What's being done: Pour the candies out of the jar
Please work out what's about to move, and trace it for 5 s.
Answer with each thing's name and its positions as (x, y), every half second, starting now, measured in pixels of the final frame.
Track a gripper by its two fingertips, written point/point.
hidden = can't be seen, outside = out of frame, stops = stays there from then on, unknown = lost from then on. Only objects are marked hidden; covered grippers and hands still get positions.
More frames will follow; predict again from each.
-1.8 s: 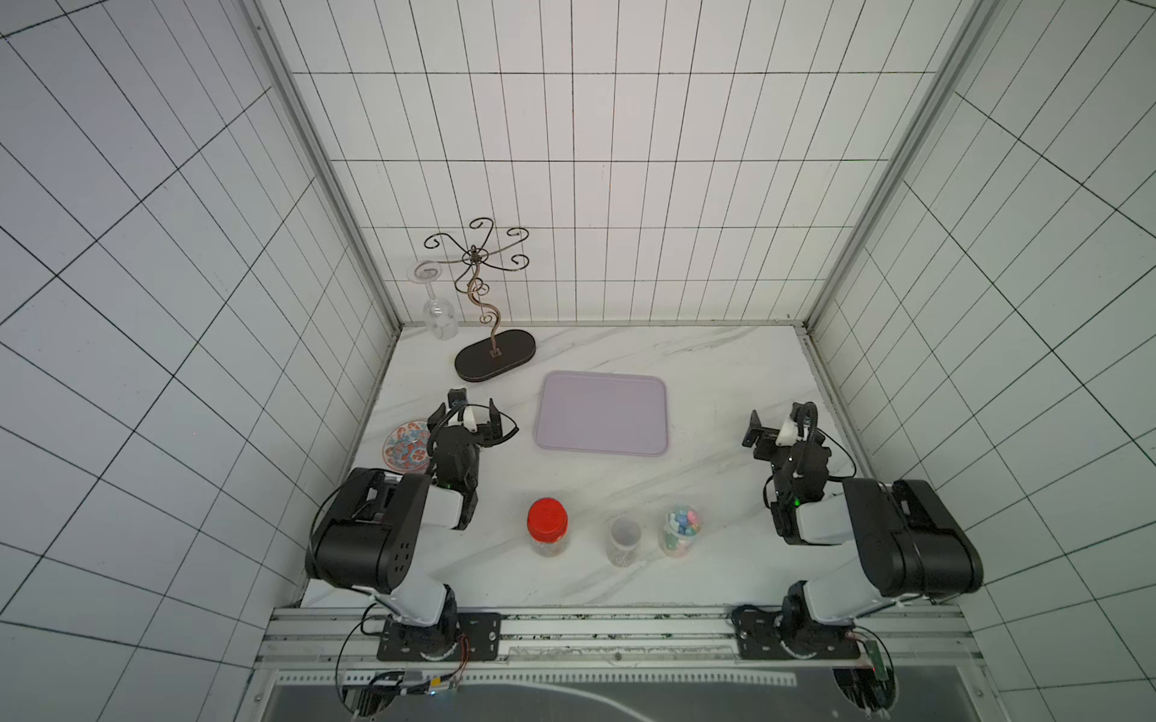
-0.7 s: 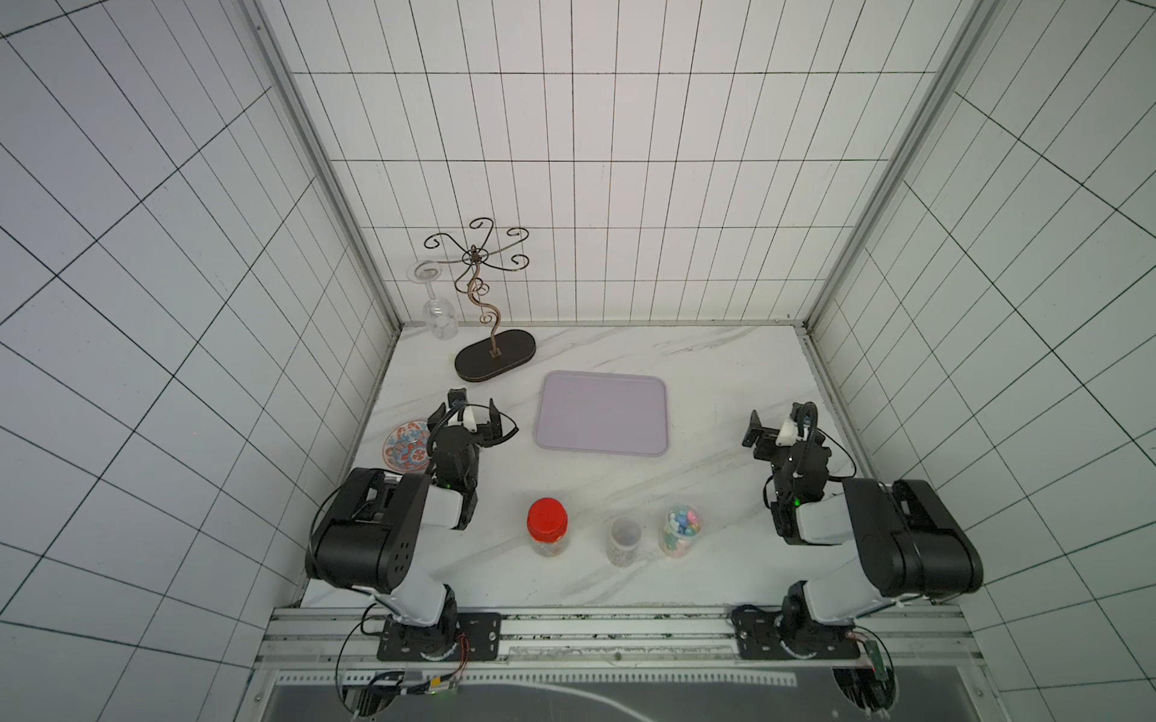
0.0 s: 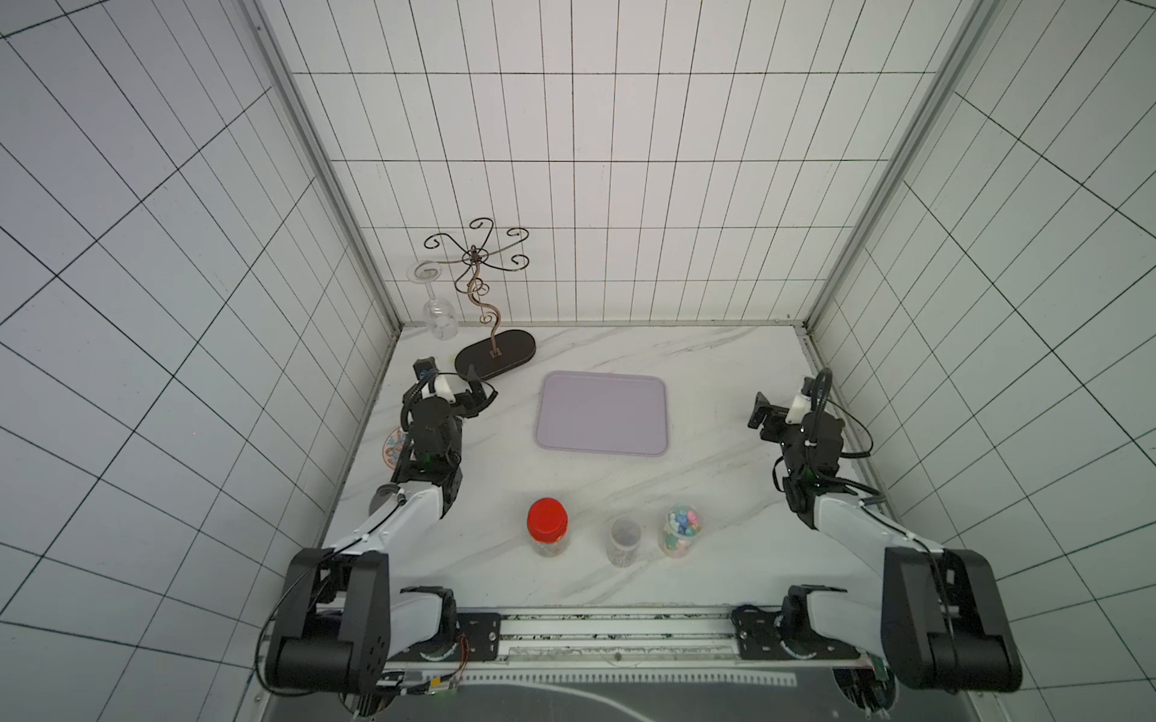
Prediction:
clear jar of colorful candies: (679, 531) (679, 531) (679, 531) (679, 531) (679, 531) (679, 531) (679, 531) (679, 526) (676, 493) (668, 423) (621, 410)
clear jar lid: (683, 520) (683, 520) (683, 520) (683, 520) (683, 520) (683, 520) (683, 520) (682, 515) (681, 480) (678, 412) (638, 397)
robot's left gripper: (426, 380)/(472, 370) (434, 341)/(480, 329) (455, 362)/(501, 358) (453, 366)/(500, 362) (454, 368)/(500, 364) (454, 368)/(500, 364) (455, 369)/(501, 365) (459, 370)/(505, 367) (480, 369)/(523, 371) (525, 377)/(558, 398) (568, 382)/(586, 418)
robot's right gripper: (760, 395)/(805, 405) (712, 376)/(757, 377) (672, 469)/(715, 455) (664, 518)/(707, 499) (667, 529)/(706, 511) (667, 525)/(696, 511) (668, 529)/(702, 514) (672, 530)/(700, 517) (671, 486)/(698, 476) (665, 416)/(690, 410) (631, 400)/(646, 394)

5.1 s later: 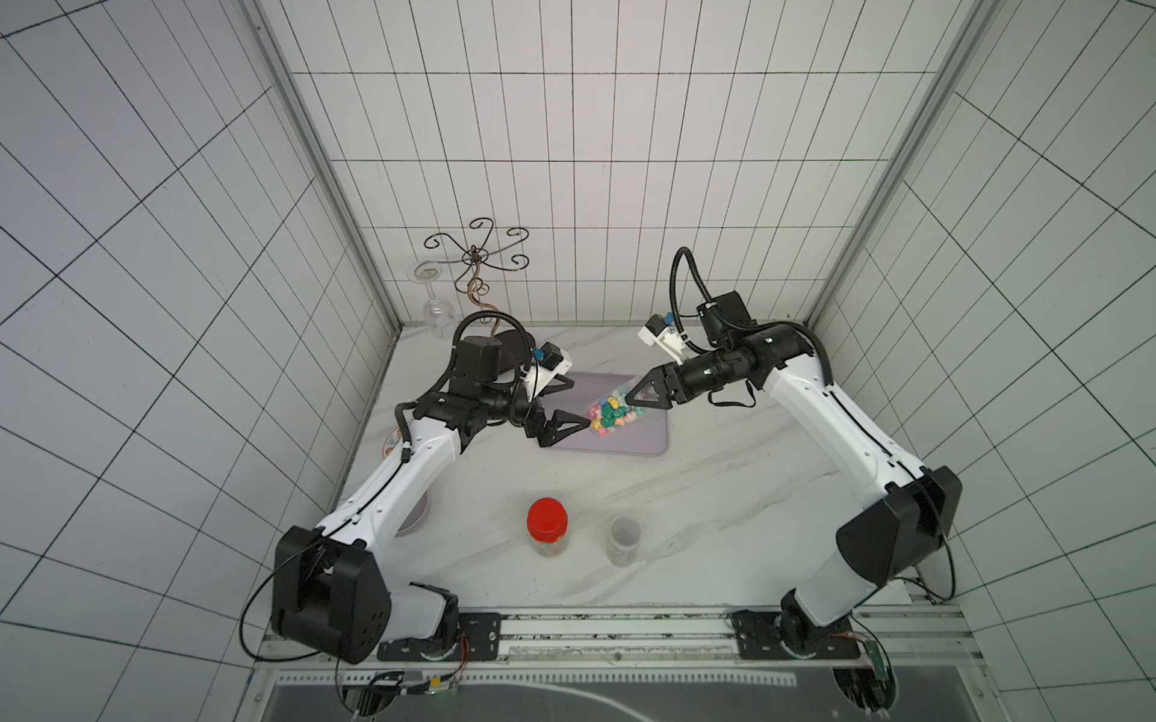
clear jar of colorful candies: (614, 410) (599, 411) (591, 411) (592, 410) (593, 410) (599, 410) (592, 410) (582, 404) (584, 407) (590, 414) (591, 417)
clear jar lid: (632, 395) (618, 398) (610, 399) (610, 398) (611, 397) (619, 399) (609, 398) (597, 390) (600, 394) (606, 401) (607, 404)
robot's left gripper: (573, 385)/(589, 422) (582, 394)/(592, 432) (587, 399)/(594, 434) (589, 404)/(593, 429) (588, 403)/(593, 427) (585, 406)/(594, 432) (573, 405)/(586, 433) (560, 401)/(576, 429) (564, 404)/(580, 432) (571, 411)/(586, 439) (572, 411)/(587, 440)
robot's right gripper: (628, 399)/(642, 394) (618, 398)/(627, 393) (607, 400)/(615, 395) (607, 398)/(614, 393) (606, 396)/(614, 392) (614, 373)/(626, 369) (644, 365)/(649, 363) (648, 390)/(658, 393) (626, 408)/(639, 410) (618, 390)/(629, 391) (611, 398)/(621, 400)

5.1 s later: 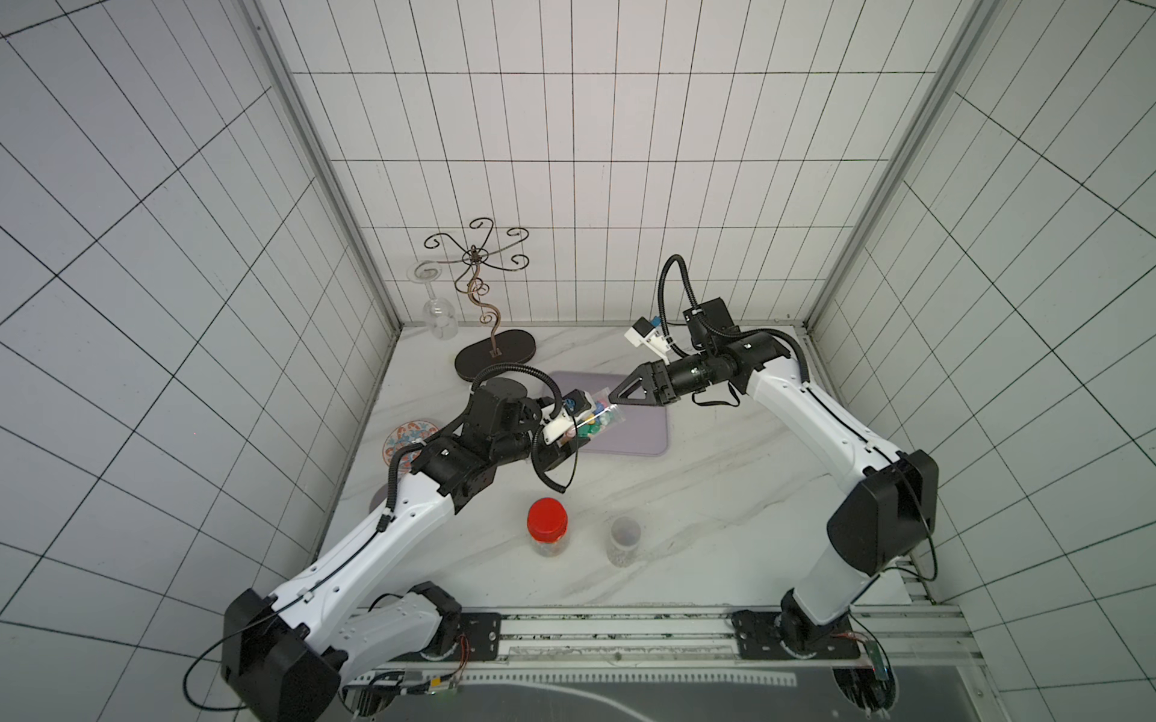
clear jar of colorful candies: (591, 417) (591, 417) (591, 417) (591, 417) (591, 417) (591, 417) (591, 417) (596, 418) (607, 426) stops
clear jar lid: (607, 404) (607, 404) (607, 404) (607, 404) (607, 404) (607, 404) (608, 404) (613, 406) (627, 414) (636, 424) (635, 421)
robot's left gripper: (572, 412)/(587, 440) (573, 412)/(588, 440) (573, 412)/(588, 440) (574, 412)/(588, 440) (574, 412)/(588, 440) (574, 411)/(588, 439) (575, 410)/(590, 438) (580, 413)/(594, 441) (595, 421)/(607, 450) stops
robot's right gripper: (611, 398)/(621, 400) (610, 397)/(620, 400) (608, 398)/(618, 401) (608, 398)/(617, 402) (607, 401)/(615, 403) (607, 401)/(614, 403) (610, 400)/(616, 402) (616, 405)/(620, 405) (632, 422)/(631, 409) (640, 440)/(632, 417) (640, 438)/(633, 413)

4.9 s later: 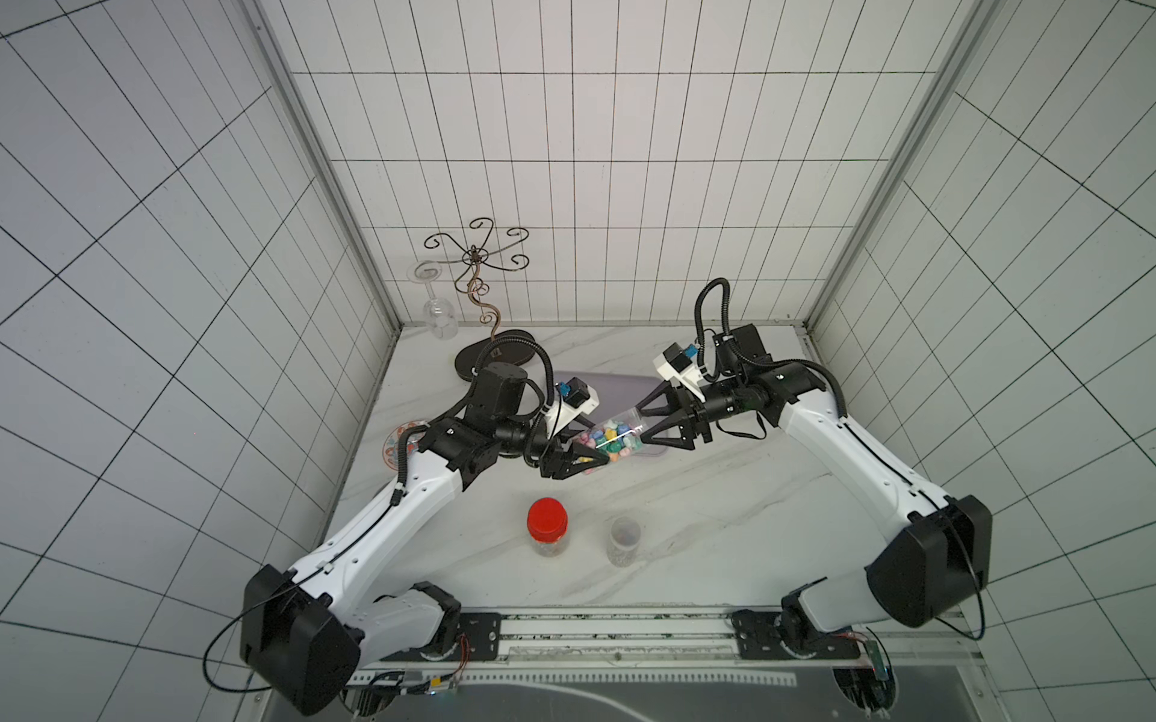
clear jar of colorful candies: (614, 435) (607, 421) (606, 423) (599, 419) (596, 417) (596, 417) (596, 417) (602, 419) stops
clear jar lid: (636, 424) (630, 408) (625, 414) (617, 407) (614, 403) (614, 403) (614, 403) (621, 406) (632, 412) stops
robot's left gripper: (599, 432)/(607, 458) (593, 416)/(603, 444) (583, 419)/(597, 447) (580, 412)/(595, 440) (580, 411)/(596, 439) (581, 411)/(596, 439) (581, 412)/(596, 440) (585, 412)/(600, 440) (598, 418)/(609, 446) stops
robot's right gripper: (641, 439)/(633, 415) (642, 409)/(642, 388) (642, 386)/(649, 388) (620, 405)/(629, 410) (620, 403)/(625, 406) (619, 402)/(625, 405) (620, 401)/(625, 403) (622, 403)/(625, 402) (637, 420)/(635, 405) stops

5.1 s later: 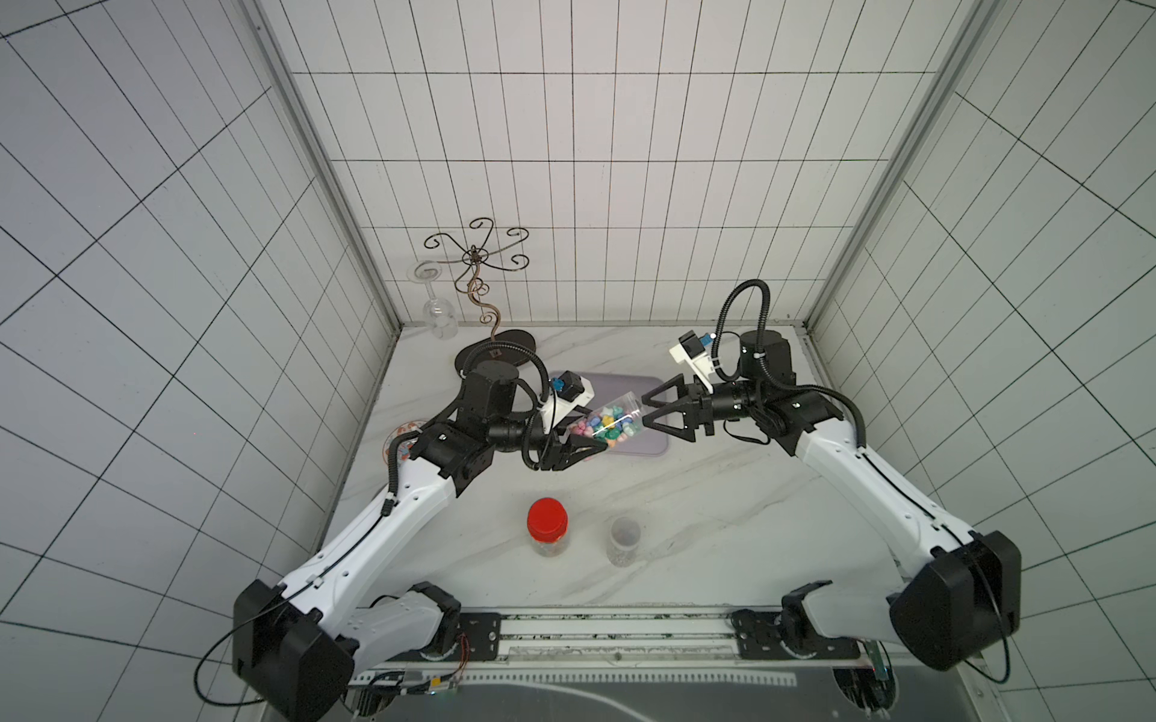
robot's right gripper: (644, 418)/(643, 399) (650, 384)/(657, 387) (642, 401)/(649, 411) (630, 408)/(637, 416) (627, 406)/(632, 412) (627, 405)/(631, 409) (628, 402)/(631, 403) (638, 408)/(636, 395) (646, 416)/(639, 397) (651, 414)/(641, 394) (654, 385)/(658, 386)

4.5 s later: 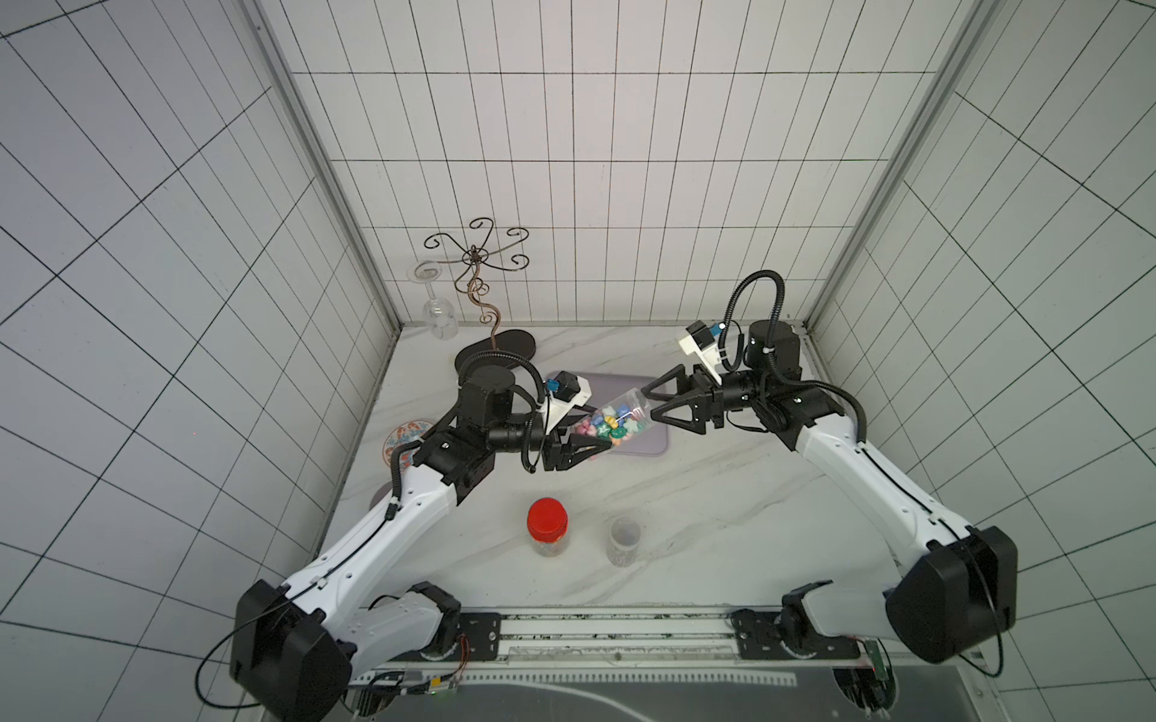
robot's right gripper: (651, 414)/(641, 394) (654, 385)/(658, 386) (641, 404)/(647, 411) (632, 403)/(637, 409) (628, 402)/(632, 407) (628, 402)/(632, 406) (628, 402)/(631, 406) (628, 404)/(632, 406) (639, 402)/(637, 391) (646, 409)/(639, 391) (650, 401)/(644, 385)

